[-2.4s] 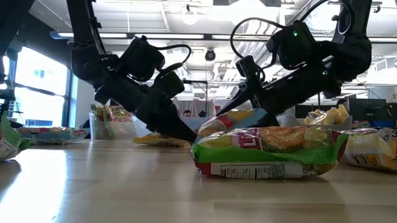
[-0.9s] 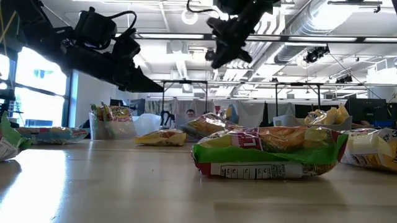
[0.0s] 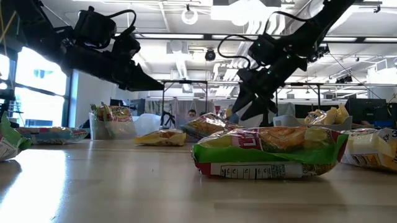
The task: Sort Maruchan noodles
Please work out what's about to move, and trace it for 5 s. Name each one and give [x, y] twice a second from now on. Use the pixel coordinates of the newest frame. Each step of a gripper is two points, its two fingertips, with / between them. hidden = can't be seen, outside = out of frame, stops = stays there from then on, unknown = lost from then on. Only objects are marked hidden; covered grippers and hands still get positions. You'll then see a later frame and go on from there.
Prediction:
blue ramen packet: [212, 129] [212, 129] [211, 128] [205, 124] [202, 124] [201, 129] [188, 127] [180, 122] [182, 127] [183, 130] [179, 122]
yellow ramen packet: [161, 138] [161, 138] [159, 138] [151, 138] [149, 138] [146, 138] [133, 138] [127, 138] stops
robot's right gripper: [232, 112]/[241, 119] [229, 122]/[237, 131] [217, 118]/[222, 130] [202, 108]/[202, 109] [198, 110]/[199, 113] [187, 118]/[195, 129] [184, 119]/[184, 120] [175, 100]/[175, 100] [176, 105]/[184, 117] [171, 118]/[180, 134] [168, 125]/[169, 127]

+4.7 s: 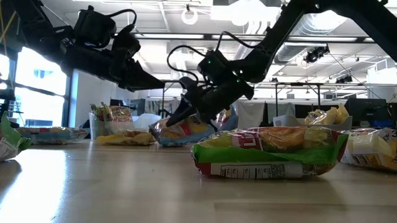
blue ramen packet: [183, 129] [176, 118] [200, 99] [215, 96] [217, 111] [218, 117] [218, 119] [218, 122] [219, 123] [222, 122] [225, 122]
translucent plastic bin: [207, 129] [207, 129] [207, 129] [208, 129] [211, 129] [215, 129] [216, 129] [217, 129] stops
robot's right gripper: [168, 125]/[176, 137] [167, 114]/[168, 116] [199, 82]/[201, 83] [214, 103]/[216, 104] [217, 115]/[219, 115] [214, 114]/[223, 114] [210, 118]/[215, 118] [216, 116]/[217, 116] [223, 109]/[224, 109] [197, 105]/[198, 105] [213, 123]/[213, 123]

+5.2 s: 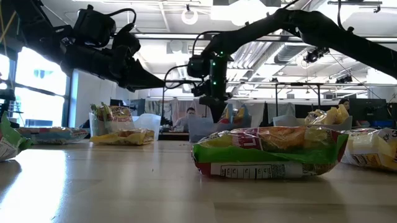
yellow ramen packet: [122, 138] [122, 138] [122, 138] [122, 138] [122, 138] [122, 138] [123, 138] [125, 138] [136, 136] [185, 109] [197, 77]
robot's left gripper: [166, 85]/[166, 85] [165, 87]/[165, 87] [160, 89]/[160, 89] [160, 90]/[160, 90] [162, 94]/[162, 94] [136, 119]/[135, 119] [111, 133]/[110, 136] [113, 139]/[112, 143] [126, 140]/[125, 140] [182, 87]/[182, 87] [197, 46]/[197, 46]
robot's right gripper: [217, 122]/[217, 122] [204, 99]/[204, 99] [198, 93]/[198, 93] [214, 97]/[215, 99] [213, 97]/[217, 101] [215, 99]/[215, 99] [215, 99]/[215, 99] [215, 98]/[215, 99] [214, 97]/[214, 98] [211, 84]/[219, 90] [205, 63]/[219, 69]

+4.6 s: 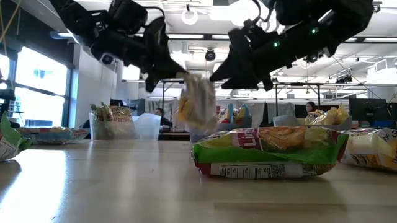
yellow ramen packet: [197, 103] [197, 70] [195, 69] [193, 66] [199, 63] [202, 61] [209, 59] [244, 60] [297, 83] [298, 93] [299, 102]
robot's left gripper: [189, 76]/[189, 76] [197, 43]/[197, 43] [196, 41]/[196, 41] [196, 39]/[196, 39] [197, 37]/[197, 37] [198, 36]/[198, 36] [187, 32]/[187, 29] [169, 45]/[169, 44] [167, 50]/[167, 50] stops
robot's right gripper: [211, 79]/[221, 87] [199, 58]/[213, 63] [191, 43]/[206, 50] [189, 49]/[203, 58] [191, 56]/[205, 63] [195, 59]/[203, 61] [203, 51]/[208, 52] [241, 59]/[245, 60] [295, 83]/[300, 83] [297, 106]/[302, 106] [298, 108]/[303, 108]

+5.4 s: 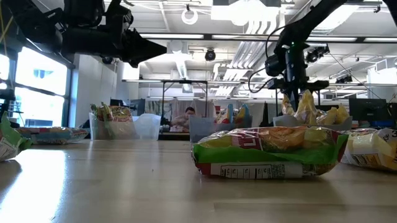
yellow ramen packet: [300, 110] [300, 112] [300, 115] [302, 117] [303, 120] stops
robot's left gripper: [167, 50]/[167, 50] [167, 50]/[167, 50] [167, 50]/[167, 50] [167, 50]/[167, 50] [167, 52]/[167, 51] [167, 52]/[167, 51] [167, 52]/[167, 52] [168, 61]/[168, 60] [136, 102]/[137, 102] [72, 117]/[73, 121] [64, 132]/[62, 139]
robot's right gripper: [298, 111]/[303, 111] [297, 115]/[305, 115] [299, 115]/[305, 114] [298, 115]/[303, 114] [299, 115]/[308, 113] [301, 114]/[311, 112] [296, 95]/[303, 94] [258, 80]/[259, 81] [252, 72]/[256, 75] stops

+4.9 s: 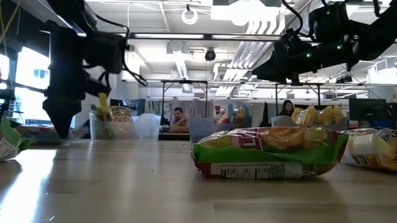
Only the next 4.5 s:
blue ramen packet: [50, 134] [89, 131] [128, 127] [158, 126] [152, 133] [146, 139] [145, 141] [145, 141] [145, 141] [151, 141]
robot's left gripper: [65, 129]/[64, 136] [69, 133]/[69, 135] [140, 112]/[140, 112] [176, 99]/[176, 99] [187, 91]/[187, 91] [189, 98]/[189, 98] [136, 120]/[136, 119] [128, 123]/[128, 122] [131, 137]/[133, 130] [149, 145]/[149, 134]
robot's right gripper: [252, 72]/[256, 76] [252, 71]/[256, 76] [248, 73]/[250, 84] [213, 89]/[222, 110] [182, 104]/[196, 127] [178, 99]/[193, 123] [187, 103]/[196, 124] [187, 105]/[194, 124] [187, 107]/[193, 125] [187, 109]/[193, 125]

